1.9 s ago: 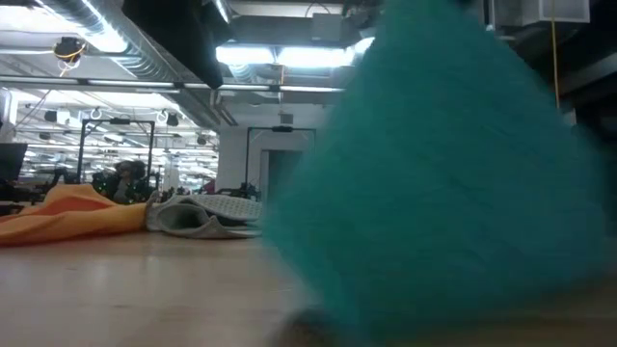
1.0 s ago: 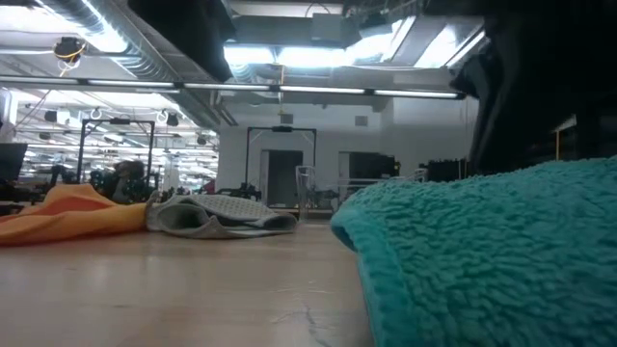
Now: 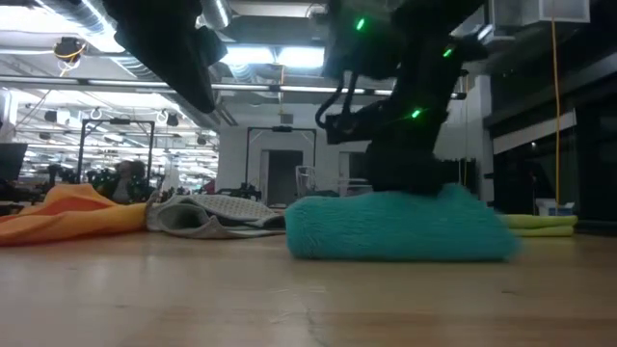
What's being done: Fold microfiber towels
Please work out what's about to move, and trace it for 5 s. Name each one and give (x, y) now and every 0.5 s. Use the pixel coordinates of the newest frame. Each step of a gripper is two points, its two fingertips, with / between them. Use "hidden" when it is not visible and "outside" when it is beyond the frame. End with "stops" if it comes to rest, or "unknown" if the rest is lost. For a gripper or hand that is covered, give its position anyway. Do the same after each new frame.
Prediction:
teal microfiber towel: (397, 226) (390, 224) (388, 217) (416, 241) (416, 241) (416, 240) (414, 232) (414, 230) (423, 250) (432, 269) (432, 269)
robot's left gripper: (207, 111)/(206, 110) (207, 111)/(206, 110) (217, 111)/(216, 110) (217, 111)/(216, 110) (217, 111)/(216, 110) (217, 111)/(216, 110) (217, 110)/(216, 110) (217, 110)/(216, 110) (217, 110)/(216, 110) (226, 87)/(225, 86) (270, 42)/(268, 35)
robot's right gripper: (374, 235)/(374, 234) (368, 215)/(368, 215) (385, 207)/(384, 208) (458, 131)/(454, 138) (424, 212)/(424, 211) (397, 214)/(397, 214) (387, 229)/(387, 229) (423, 82)/(421, 87) outside outside outside

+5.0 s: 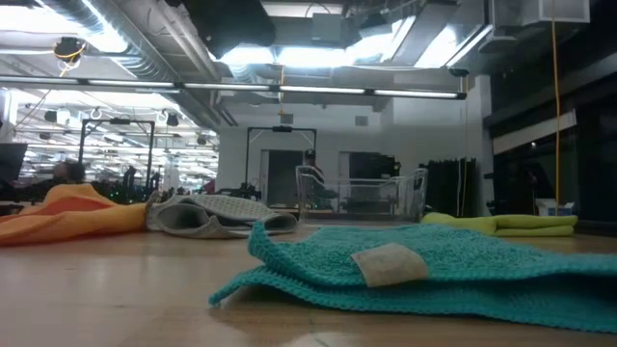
robot's left gripper: (270, 42)/(268, 35) (288, 85)/(279, 66) (295, 88)/(284, 74) (295, 88)/(284, 74) (287, 104)/(242, 109) (278, 208)/(188, 255) (308, 227)/(251, 277) (291, 246)/(219, 298) (292, 274)/(218, 331) (281, 300)/(235, 333) (286, 297)/(266, 314)
robot's right gripper: outside outside outside outside outside/(615, 95) outside/(563, 114) outside/(575, 132) outside/(557, 226) outside/(558, 273) outside/(556, 315) outside/(572, 324)

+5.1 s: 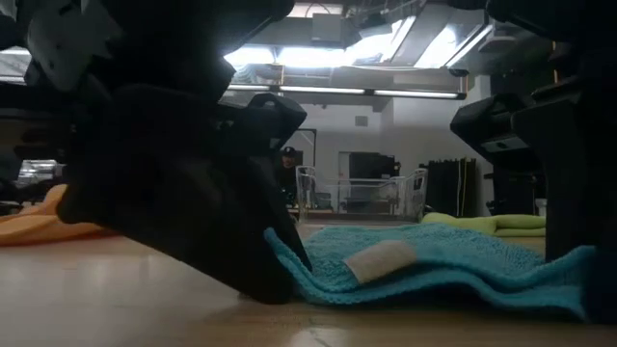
teal microfiber towel: (436, 266) (429, 260) (421, 248) (406, 208) (400, 205) (393, 211) (392, 218) (390, 227) (391, 229) stops
robot's left gripper: (285, 298)/(270, 311) (279, 303)/(279, 303) (296, 254)/(296, 254) (341, 142)/(341, 142) (355, 157)/(355, 157) (351, 163)/(351, 163) (346, 182)/(347, 183) (340, 186)/(341, 190) (335, 171)/(339, 177) (328, 170)/(330, 174) (284, 162)/(286, 162)
robot's right gripper: (602, 334)/(569, 320) (569, 319)/(565, 317) (523, 251)/(522, 251) (471, 158)/(471, 158) (452, 137)/(452, 137) (428, 161)/(428, 160) (424, 179)/(426, 175) (424, 186)/(428, 177) (418, 175)/(425, 160) (451, 182)/(453, 168) (474, 180)/(479, 167)

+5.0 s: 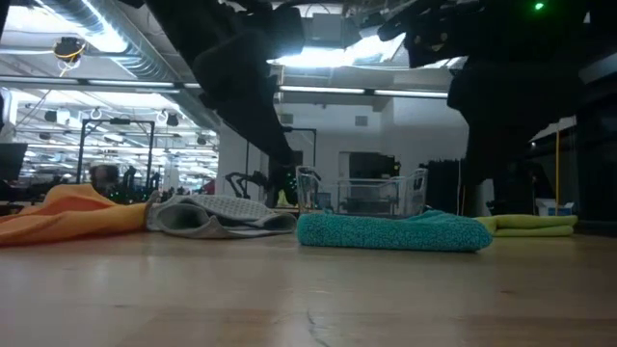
lime green towel: (499, 226) (499, 226) (499, 226) (499, 226) (499, 226) (492, 225) (487, 225) (515, 229) (540, 234) stops
robot's right gripper: (474, 180)/(479, 167) (528, 177)/(526, 163) (509, 130)/(524, 118) (524, 159)/(544, 147) (474, 171)/(487, 173) (494, 214)/(510, 215) (475, 233)/(491, 238) (507, 234)/(527, 238) (533, 239)/(560, 248) (529, 191)/(553, 197) (578, 201)/(599, 196)

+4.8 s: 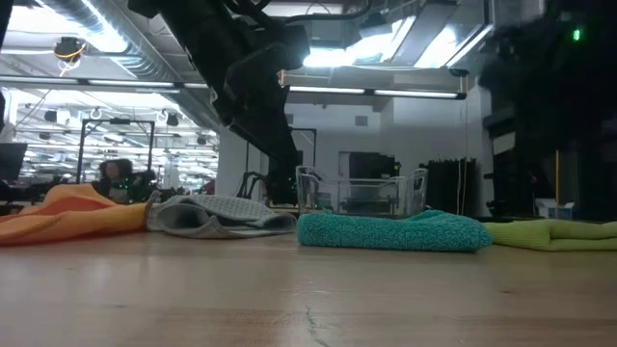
teal microfiber towel: (393, 232) (393, 232) (393, 232) (393, 232) (393, 232) (393, 232) (393, 232) (394, 233) (394, 234) (393, 226) (407, 197)
robot's left gripper: (288, 166)/(293, 165) (289, 165)/(293, 165) (289, 165)/(294, 165) (289, 165)/(294, 165) (288, 165)/(288, 165) (311, 162)/(310, 163) (327, 208)/(318, 221) (330, 233)/(322, 251) (323, 244)/(319, 253) (319, 240)/(319, 240) (342, 169)/(342, 169)
robot's right gripper: (521, 157)/(539, 157) (599, 236)/outside outside (507, 160)/(521, 168) (435, 101)/(431, 112) (416, 180)/(414, 180) (425, 198)/(413, 193) (436, 262)/(423, 242) (428, 254)/(422, 243) (413, 239)/(413, 238) (412, 160)/(412, 159)

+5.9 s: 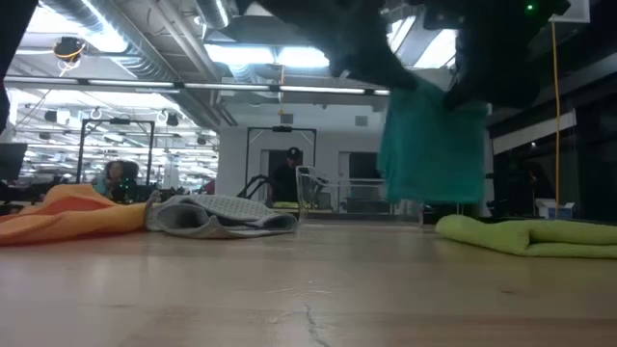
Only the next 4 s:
teal microfiber towel: (432, 145) (452, 148) (471, 152) (484, 158) (496, 164) (512, 171) (535, 183) (547, 193) (545, 229)
robot's left gripper: (413, 85)/(413, 85) (442, 92)/(442, 92) (442, 95)/(442, 95) (454, 104)/(454, 104) (461, 114)/(461, 114) (486, 103)/(486, 103) (505, 132)/(505, 132) (515, 149)/(529, 139) (468, 189)/(482, 179)
robot's right gripper: (448, 103)/(448, 102) (461, 96)/(461, 95) (495, 105)/(495, 104) (507, 117)/(507, 117) (520, 130)/(520, 130) (555, 145)/(555, 145) (603, 164)/(601, 163) outside outside

